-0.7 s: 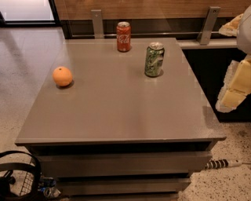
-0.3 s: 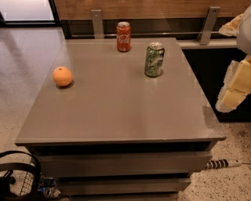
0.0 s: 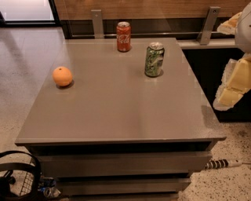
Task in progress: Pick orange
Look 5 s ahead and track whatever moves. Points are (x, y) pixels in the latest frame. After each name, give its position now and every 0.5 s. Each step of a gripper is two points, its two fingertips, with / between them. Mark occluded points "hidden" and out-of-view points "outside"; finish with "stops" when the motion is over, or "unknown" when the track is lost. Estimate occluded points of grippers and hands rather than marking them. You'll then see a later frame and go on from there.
robot gripper: (218, 107)/(218, 29) (190, 99)/(198, 28) (152, 92)/(172, 31) (114, 88)/(145, 36) (99, 81)/(134, 31) (94, 80)/(128, 32) (85, 82)/(115, 38) (75, 84)/(102, 44) (65, 86)/(93, 48) (56, 89)/(84, 51) (51, 91)/(80, 53)

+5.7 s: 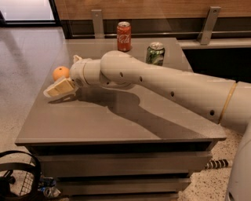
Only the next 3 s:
orange: (62, 77) (61, 77) (60, 77) (60, 77) (59, 78) (59, 70) (59, 62)
robot gripper: (46, 93)/(75, 57) (48, 88)/(68, 62) (49, 82)/(61, 67) (49, 83)/(61, 68) (48, 83)/(60, 68) (49, 77)/(61, 60) (49, 71)/(61, 51)

